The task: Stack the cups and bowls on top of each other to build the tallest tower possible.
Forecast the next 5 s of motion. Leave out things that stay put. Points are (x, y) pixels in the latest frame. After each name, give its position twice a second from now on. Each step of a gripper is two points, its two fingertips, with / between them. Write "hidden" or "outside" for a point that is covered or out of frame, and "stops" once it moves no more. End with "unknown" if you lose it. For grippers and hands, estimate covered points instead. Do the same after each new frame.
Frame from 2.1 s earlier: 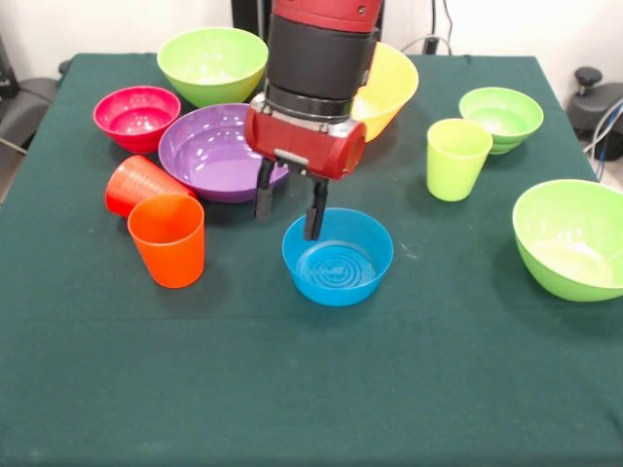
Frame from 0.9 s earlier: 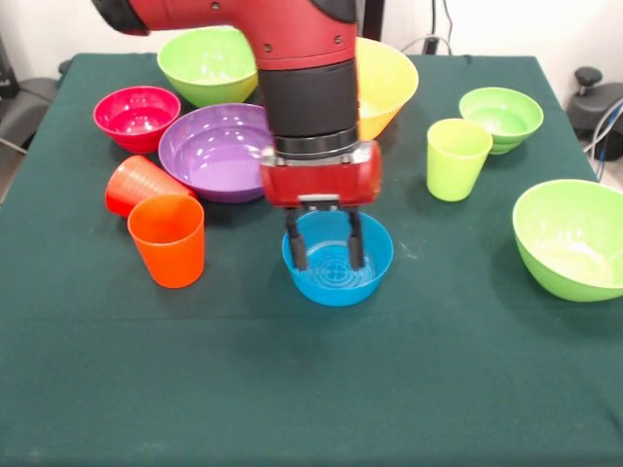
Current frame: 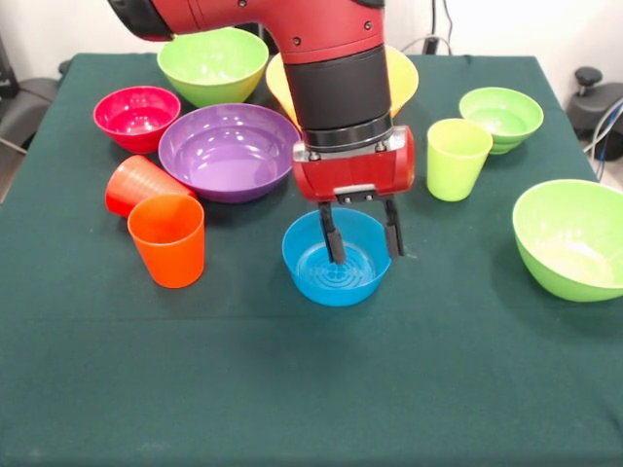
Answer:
robot gripper: (338, 263)/(396, 257) (346, 248)/(404, 242) (337, 236)/(394, 230) (328, 225)/(383, 221) (320, 223)/(375, 219) (318, 222)/(372, 218) (306, 221)/(360, 218) (284, 220)/(336, 219) (274, 224)/(326, 223) (274, 233)/(326, 232) (272, 246)/(323, 246)

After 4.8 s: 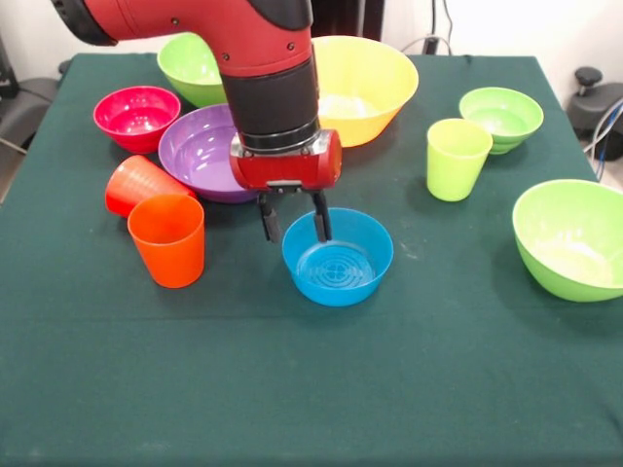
robot gripper: (274, 241)/(324, 240) (271, 254)/(321, 254) (273, 261)/(322, 263) (273, 267)/(321, 269) (268, 272)/(317, 274) (261, 277)/(309, 278) (254, 278)/(303, 279) (252, 277)/(301, 278) (252, 275)/(301, 277) (252, 264)/(302, 267) (261, 246)/(314, 247)

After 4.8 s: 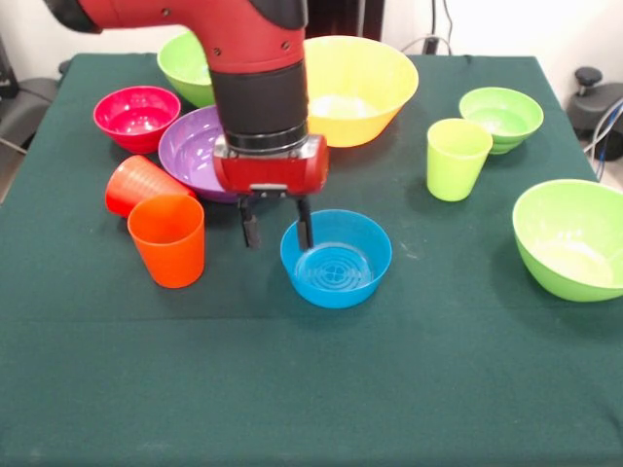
robot gripper: (253, 247)/(306, 249) (280, 243)/(334, 243) (282, 244)/(336, 244) (276, 243)/(329, 244) (257, 241)/(311, 243) (263, 244)/(315, 245) (278, 246)/(328, 248) (286, 249)/(335, 251) (284, 253)/(333, 254) (284, 254)/(325, 256) (287, 256)/(305, 258)

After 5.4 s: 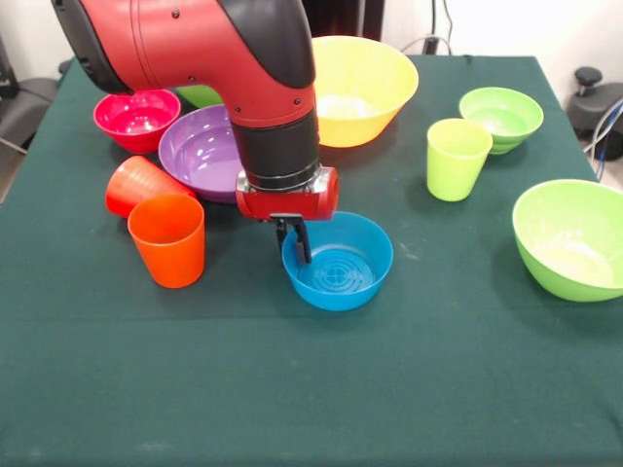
blue bowl: (337, 261) (339, 260) (343, 252) (348, 234) (348, 219) (344, 204) (334, 188) (333, 161) (312, 129) (274, 112) (226, 116)
robot gripper: (286, 262)/(305, 264) (287, 261)/(305, 263) (288, 256)/(306, 256) (289, 243)/(307, 240) (290, 230)/(307, 225) (285, 216)/(303, 210) (273, 199)/(291, 194) (269, 173)/(288, 167) (249, 142)/(270, 137) (213, 126)/(234, 123) (167, 127)/(187, 127)

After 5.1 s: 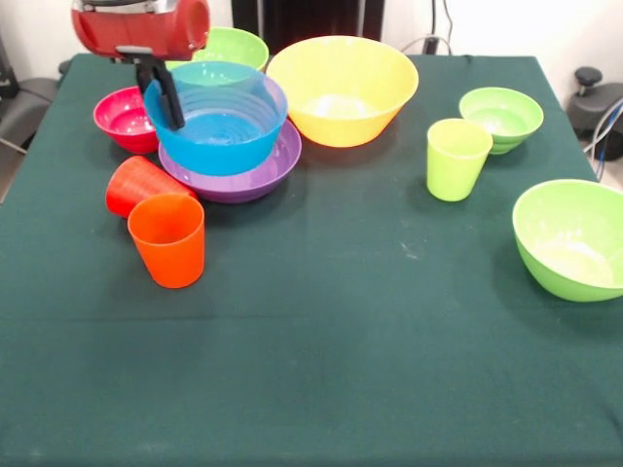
blue bowl: (216, 118) (188, 125) (163, 150) (153, 180) (169, 205) (161, 203) (132, 180) (126, 159) (151, 150) (168, 155) (175, 166)
robot gripper: (158, 128)/(177, 128) (129, 135)/(149, 135) (106, 158)/(126, 160) (99, 186)/(119, 188) (116, 210)/(135, 213) (109, 208)/(128, 211) (79, 186)/(99, 189) (73, 164)/(92, 167) (98, 157)/(117, 160) (115, 162)/(134, 165) (123, 173)/(142, 176)

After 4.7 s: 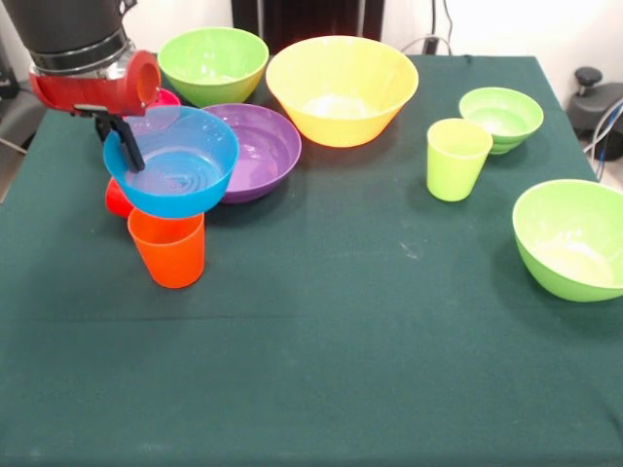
blue bowl: (170, 161) (178, 170) (178, 173) (179, 177) (181, 183) (181, 190) (175, 193) (160, 192) (150, 193) (144, 195) (143, 194)
robot gripper: (118, 167)/(137, 170) (126, 176)/(145, 179) (127, 179)/(145, 182) (127, 182)/(146, 185) (130, 189)/(148, 192) (131, 196)/(149, 199) (126, 199)/(144, 202) (111, 199)/(129, 202) (100, 200)/(118, 203) (94, 202)/(113, 205) (94, 201)/(113, 204)

